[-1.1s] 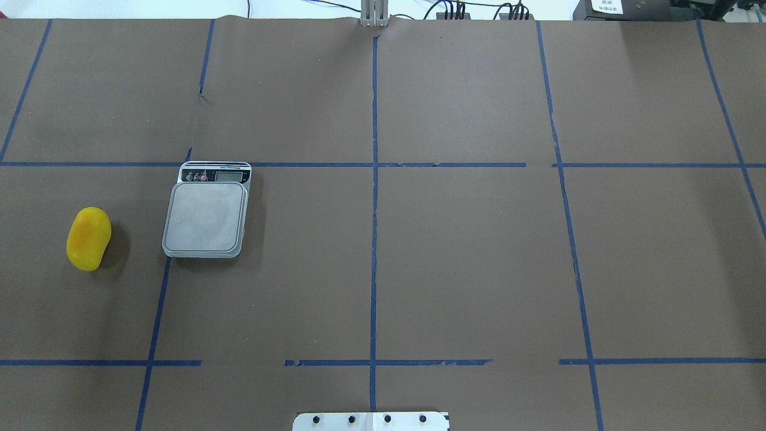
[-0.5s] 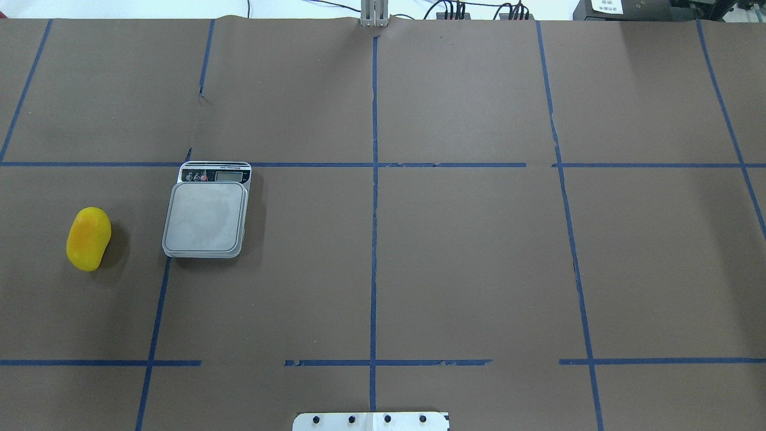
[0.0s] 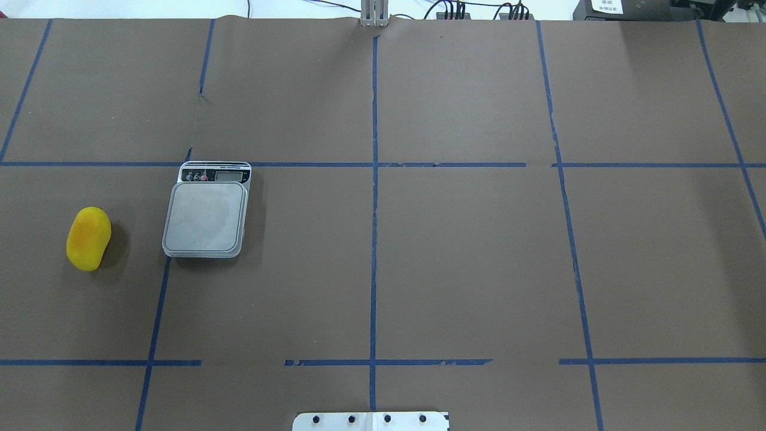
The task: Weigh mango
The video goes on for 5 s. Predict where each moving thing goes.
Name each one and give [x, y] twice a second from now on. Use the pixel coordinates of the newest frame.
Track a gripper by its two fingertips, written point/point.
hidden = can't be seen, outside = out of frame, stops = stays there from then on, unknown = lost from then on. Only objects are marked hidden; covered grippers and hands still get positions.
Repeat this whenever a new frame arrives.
yellow mango: [89, 238] [89, 238] [89, 238] [89, 238] [85, 241] [66, 250] [86, 235] [142, 211] [191, 191] [193, 197] [194, 199]
robot's left gripper: outside [2, 188]/[47, 185] [46, 219]/[89, 218] [69, 228]/[111, 229] [82, 231]/[111, 232] [60, 243]/[88, 244] [75, 210]/[107, 208] [150, 172]/[180, 170] [183, 188]/[211, 187] [183, 193]/[212, 191] [166, 178]/[210, 176]

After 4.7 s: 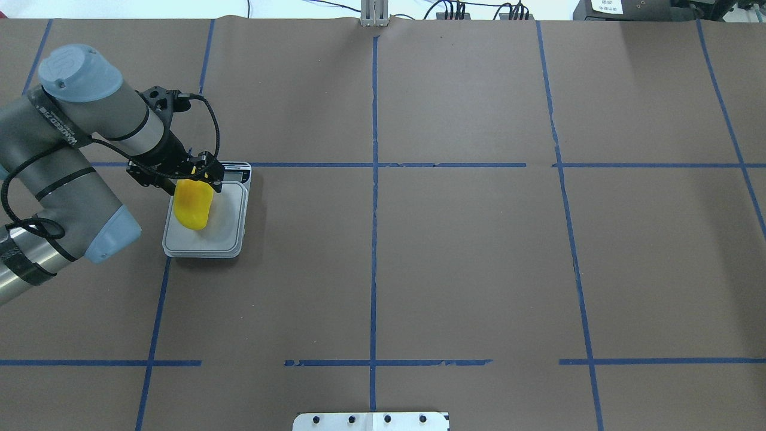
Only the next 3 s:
robot's left gripper: [175, 189]/[216, 187] [142, 152]/[187, 149] [6, 86]/[58, 95] outside outside outside outside

